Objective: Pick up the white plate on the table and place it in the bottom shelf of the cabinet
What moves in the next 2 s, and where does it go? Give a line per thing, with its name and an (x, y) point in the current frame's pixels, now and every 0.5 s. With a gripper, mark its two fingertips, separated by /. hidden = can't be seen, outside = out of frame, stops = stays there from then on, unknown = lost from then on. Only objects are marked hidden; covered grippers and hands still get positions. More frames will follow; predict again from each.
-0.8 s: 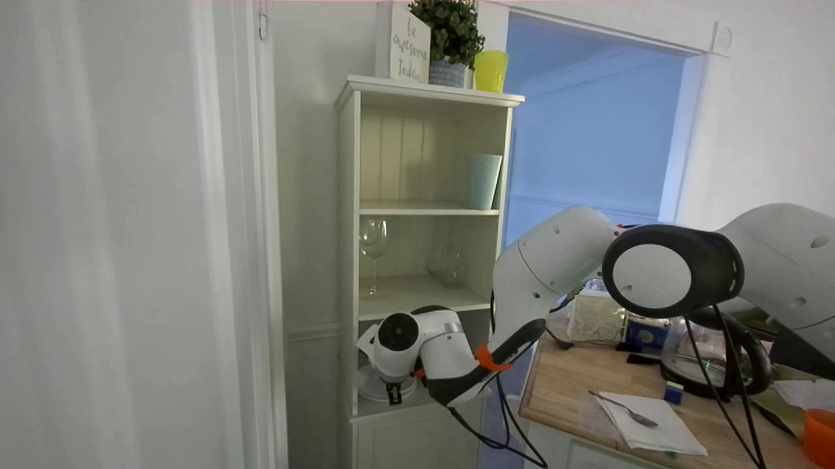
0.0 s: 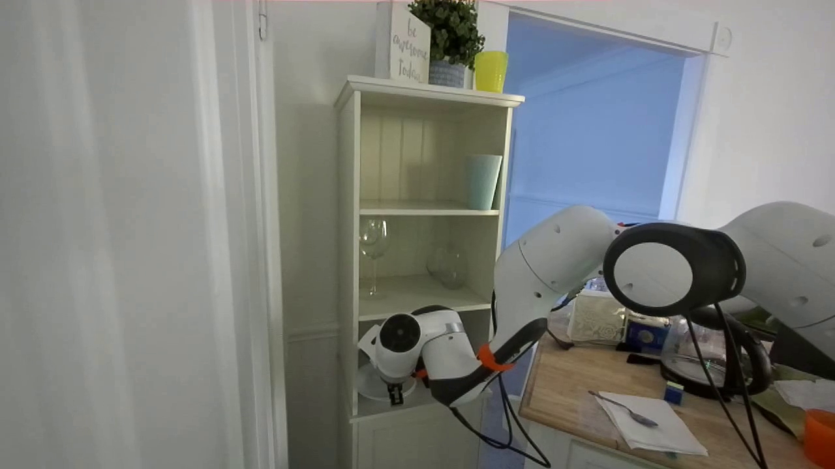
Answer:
gripper: (390, 366)/(392, 394) (395, 370)/(398, 398) (401, 364)/(398, 403) (454, 358)/(441, 396) (512, 368)/(490, 407)

